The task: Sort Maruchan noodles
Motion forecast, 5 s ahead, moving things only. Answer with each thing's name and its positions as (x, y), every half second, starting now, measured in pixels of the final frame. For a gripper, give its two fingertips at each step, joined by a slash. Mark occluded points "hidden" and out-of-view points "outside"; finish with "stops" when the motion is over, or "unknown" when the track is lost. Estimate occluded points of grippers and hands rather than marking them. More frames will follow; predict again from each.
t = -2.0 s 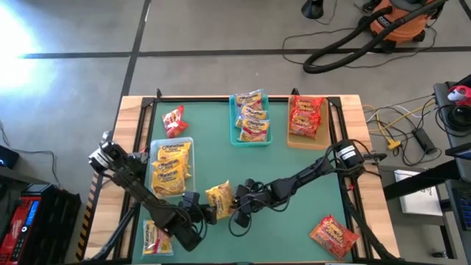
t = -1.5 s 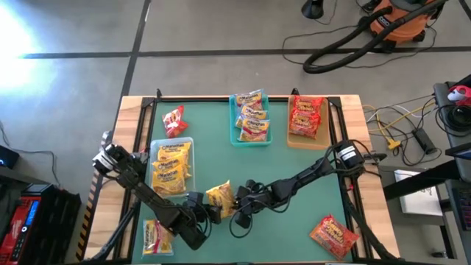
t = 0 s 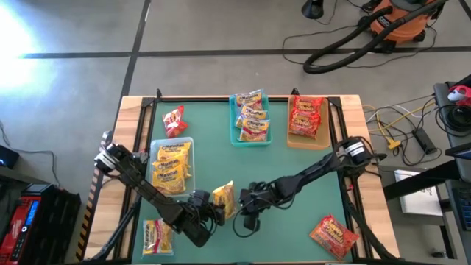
yellow noodle packet: (224, 200) (215, 192) (190, 180) (175, 176) (174, 179) (174, 179) (175, 179) (177, 182) (184, 188) stops
robot's left gripper: (220, 204)/(224, 206) (220, 202)/(224, 204) (181, 181)/(185, 185) (166, 179)/(169, 183) (164, 185)/(165, 190) (165, 186)/(166, 192) (165, 179)/(169, 187) (164, 184)/(170, 192) (163, 181)/(171, 187) (164, 214)/(173, 220) (150, 238)/(160, 241)
robot's right gripper: (241, 214)/(241, 211) (246, 212)/(247, 209) (247, 212)/(248, 209) (248, 214)/(249, 211) (247, 211)/(248, 207) (246, 209)/(247, 205) (245, 205)/(246, 202) stops

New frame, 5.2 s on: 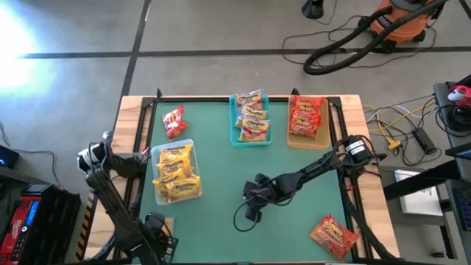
pink-striped noodle packet: (158, 237) (158, 237) (179, 232) (203, 226) (222, 219) (230, 216) (232, 212) (238, 205) (241, 204) stops
robot's left gripper: (152, 241)/(160, 243) (154, 240)/(158, 241) (174, 235)/(178, 236) (203, 227)/(206, 229) (220, 218)/(222, 222) (230, 225)/(233, 227) (214, 227)/(217, 230) (221, 203)/(223, 206) (223, 200)/(225, 203) (236, 209)/(238, 211) (231, 212)/(234, 214)
robot's right gripper: (246, 203)/(247, 199) (249, 210)/(250, 206) (248, 204)/(249, 200) (248, 201)/(248, 197) (248, 201)/(248, 197) (248, 201)/(248, 197) (248, 201)/(248, 197) (248, 201)/(249, 197) (254, 201)/(255, 197) (263, 198)/(264, 194) (267, 196)/(268, 192)

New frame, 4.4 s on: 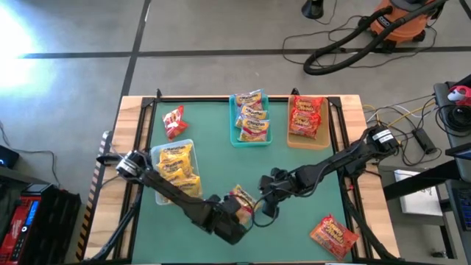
pink-striped noodle packet: (242, 204) (243, 204) (244, 203) (241, 199) (240, 197) (240, 197) (241, 196) (242, 195) (246, 192) (252, 187) (255, 187)
robot's left gripper: (235, 214)/(238, 217) (233, 210)/(236, 212) (234, 209)/(236, 211) (231, 202)/(233, 204) (231, 200)/(233, 203) (236, 199)/(238, 201) (228, 206)/(230, 208) (229, 202)/(231, 205) (232, 198)/(234, 201) (240, 187)/(242, 190) (245, 187)/(247, 190)
robot's right gripper: (261, 198)/(262, 195) (266, 197)/(267, 193) (264, 189)/(265, 185) (255, 181)/(257, 178) (257, 172)/(259, 169) (258, 170)/(260, 167) (253, 176)/(254, 173) (253, 183)/(255, 177) (257, 183)/(260, 178) (260, 187)/(263, 182) (265, 191)/(268, 185)

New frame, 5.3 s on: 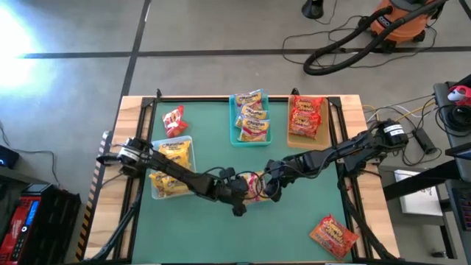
pink-striped noodle packet: (255, 187) (253, 186) (254, 186) (254, 186) (254, 186) (254, 186) (254, 186) (254, 186) (251, 182) (248, 167) (250, 138)
robot's left gripper: (246, 190)/(247, 193) (245, 190)/(246, 193) (245, 189)/(246, 192) (244, 189)/(246, 193) (244, 189)/(245, 193) (244, 190)/(245, 193) (246, 188)/(247, 191) (241, 187)/(243, 190) (233, 191)/(235, 194) (226, 189)/(228, 192) (227, 188)/(229, 191)
robot's right gripper: (263, 191)/(266, 186) (262, 187)/(265, 181) (268, 176)/(272, 171) (268, 177)/(271, 175) (260, 182)/(264, 179) (256, 183)/(259, 180) (255, 184)/(258, 181) (255, 184)/(257, 182) (251, 178)/(252, 176) (248, 171)/(250, 168) (251, 134)/(254, 130)

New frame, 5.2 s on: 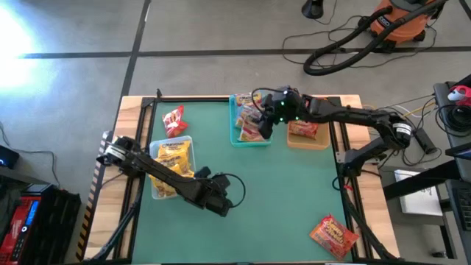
red noodle packet: (334, 237) (334, 237) (334, 237) (334, 237) (334, 237) (334, 237) (334, 237) (333, 236) (316, 219) (275, 187) (252, 179)
robot's left gripper: (223, 184)/(225, 187) (224, 178)/(227, 181) (225, 179)/(228, 182) (225, 179)/(227, 182) (228, 185)/(231, 188) (228, 188)/(231, 190) (229, 186)/(231, 189) (230, 187)/(232, 190) (230, 186)/(232, 189) (232, 186)/(235, 189) (237, 188)/(239, 191)
robot's right gripper: (253, 120)/(256, 116) (255, 131)/(257, 127) (253, 129)/(256, 124) (260, 145)/(264, 139) (281, 189)/(284, 182) (325, 233)/(329, 226) (336, 244)/(339, 238) (339, 240)/(341, 233) (319, 225)/(320, 218) (280, 187)/(282, 181) (255, 185)/(258, 180)

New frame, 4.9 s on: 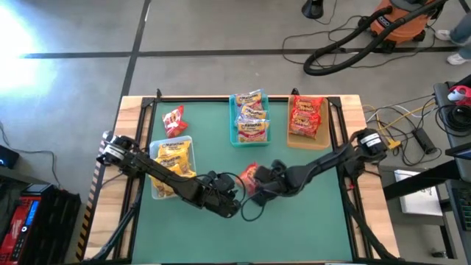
red noodle packet: (252, 179) (253, 181) (255, 183) (255, 182) (255, 184) (254, 187) (254, 190) stops
robot's left gripper: (235, 187)/(237, 190) (246, 191)/(248, 194) (246, 189)/(248, 192) (244, 190)/(246, 192) (249, 190)/(250, 192) (250, 191)/(251, 193) (244, 197)/(245, 198) stops
robot's right gripper: (257, 183)/(260, 178) (258, 182)/(261, 177) (263, 177)/(266, 172) (274, 170)/(278, 165) (274, 168)/(277, 162) (275, 164)/(278, 159) (264, 174)/(267, 169) (260, 183)/(264, 177) (256, 185)/(260, 180) (251, 192)/(255, 187) (251, 191)/(254, 188)

